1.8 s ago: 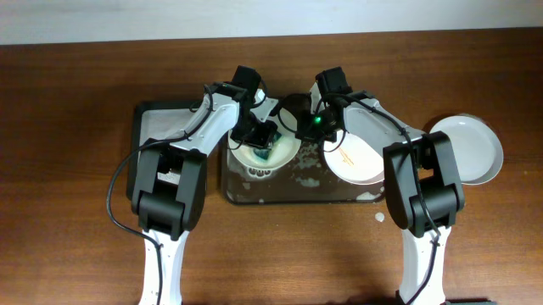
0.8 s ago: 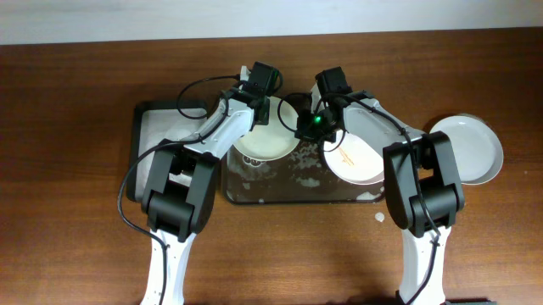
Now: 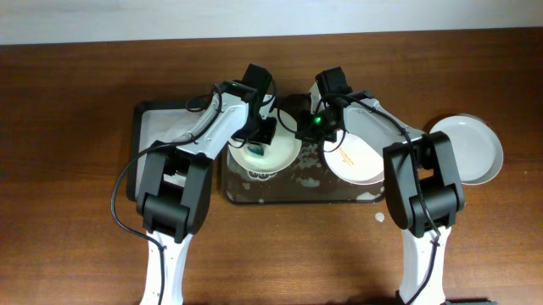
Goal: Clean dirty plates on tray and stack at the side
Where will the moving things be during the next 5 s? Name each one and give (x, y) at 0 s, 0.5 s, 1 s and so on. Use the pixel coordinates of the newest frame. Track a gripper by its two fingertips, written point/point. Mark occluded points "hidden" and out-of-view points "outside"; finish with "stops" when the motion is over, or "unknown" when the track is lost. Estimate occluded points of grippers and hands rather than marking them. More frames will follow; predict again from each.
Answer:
pale green plate: (265, 140) (265, 135) (264, 134) (264, 137) (275, 133) (300, 124) (326, 114) (347, 114) (365, 121) (383, 127) (381, 124)
green and yellow sponge: (257, 147) (252, 133) (254, 128) (250, 136) (241, 136) (239, 129) (237, 122) stops
robot's left gripper: (262, 144)/(262, 144) (239, 140)/(239, 140) (260, 115)/(260, 115) (261, 146)/(261, 146) (237, 121)/(237, 121) (236, 113)/(236, 113) (225, 105)/(225, 105) (248, 115)/(248, 115) (248, 115)/(248, 115) (235, 112)/(235, 112) (235, 112)/(235, 112)
robot's right gripper: (298, 137)/(298, 137) (298, 137)/(298, 137) (298, 137)/(298, 137) (298, 137)/(298, 137) (298, 137)/(298, 137) (298, 137)/(298, 137) (332, 121)/(333, 121) (440, 123)/(441, 123) (414, 126)/(414, 126) (402, 131)/(402, 131) (412, 128)/(413, 128)

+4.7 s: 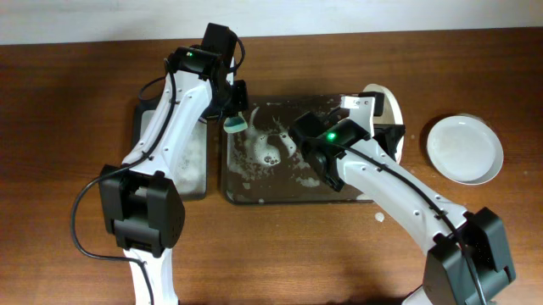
pale green plate: (384, 123) (380, 125) (376, 126) (372, 128) (411, 132) (449, 137) (466, 145) stops
robot's right gripper: (403, 129)/(403, 129) (420, 125)/(420, 125) (422, 124)/(422, 124) (417, 132)/(417, 132) (497, 134)/(497, 134) (516, 157)/(516, 157) (499, 160)/(509, 171) (454, 126)/(473, 137) (397, 129)/(417, 132) (389, 135)/(400, 136) (391, 139)/(391, 139)

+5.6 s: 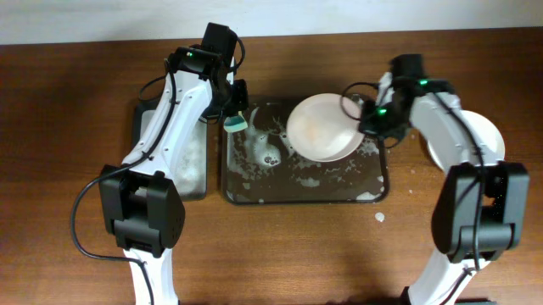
pale pink plate: (326, 127) (295, 142) (296, 141) (296, 140) (296, 140) (296, 140) (295, 143) stops
green and yellow sponge: (235, 122) (240, 123) (258, 130) (275, 137) (283, 140) (280, 138) (288, 140) (283, 132) (280, 149) (279, 144) (278, 143)
robot's left gripper: (235, 111)/(235, 111) (239, 112)/(239, 112) (273, 126)/(273, 126) (293, 146)/(293, 146) (276, 117)/(276, 117) (287, 140)/(287, 140) (294, 125)/(294, 125) (272, 120)/(272, 120) (293, 160)/(293, 160) (281, 124)/(281, 124) (272, 141)/(272, 141)
robot's right gripper: (363, 130)/(363, 130) (329, 153)/(329, 153) stops

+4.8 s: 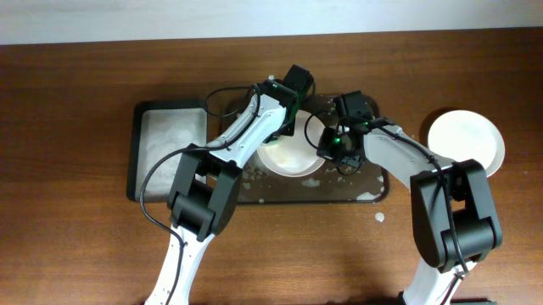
green and yellow sponge: (272, 137) (288, 151) (279, 134) (273, 144) (280, 153) (276, 139) (268, 148) (279, 147) (272, 146) (279, 150) (277, 140)
robot's left gripper: (268, 128)/(268, 128) (294, 146)/(294, 146) (275, 113)/(275, 113) (283, 151)/(283, 151) (291, 160)/(291, 160) (275, 125)/(275, 125) (260, 147)/(260, 147) (288, 136)/(288, 136) (276, 143)/(276, 143) (285, 141)/(285, 141) (263, 132)/(263, 132)

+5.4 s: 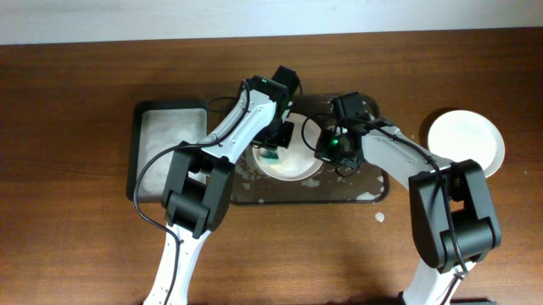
pale pink plate: (288, 147) (289, 145) (289, 146) (289, 146) (290, 147) (303, 144) (337, 129) (370, 120) (402, 119) (433, 118) (458, 122)
green and yellow sponge: (270, 153) (275, 140) (275, 147) (271, 142) (257, 119) (239, 102) (236, 104) stops
robot's left gripper: (273, 149)/(273, 149) (288, 129)/(288, 129) (262, 143)/(262, 143) (288, 135)/(288, 135) (258, 121)/(258, 121) (237, 86)/(237, 86) (232, 88)/(232, 88) (234, 94)/(234, 94) stops
robot's right gripper: (324, 156)/(324, 156) (324, 155)/(325, 155) (324, 155)/(324, 155) (324, 155)/(324, 155) (324, 155)/(324, 155) (343, 140)/(343, 140) (393, 118)/(394, 118) (380, 119)/(380, 119) (381, 119)/(381, 119) (424, 116)/(424, 116) (510, 152)/(510, 152)

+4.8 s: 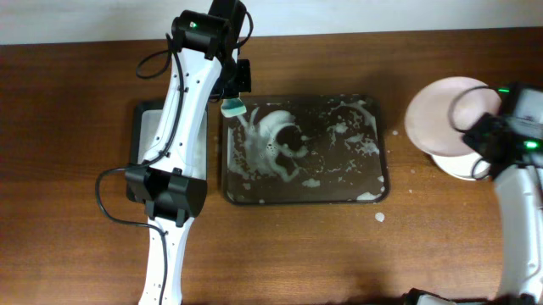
pale pink plate: (451, 117) (469, 130) (468, 139) (467, 145) stops
green and yellow sponge: (233, 106) (242, 107) (240, 107) (205, 121) (171, 144) (184, 157) stops
robot's left gripper: (234, 95)/(234, 95) (244, 94)/(244, 94) (244, 95)/(244, 95) (186, 77)/(186, 77) (160, 142)/(181, 140) (145, 120)/(188, 115) (134, 94)/(181, 87) stops
robot's right gripper: (491, 139)/(491, 139) (502, 155)/(503, 155) (495, 155)/(506, 167) (475, 127)/(499, 148) (442, 123)/(474, 142) (451, 124)/(487, 142) (461, 142)/(514, 161) (457, 137)/(513, 150) (396, 165)/(445, 161) (384, 179)/(430, 173) (375, 187)/(419, 181)

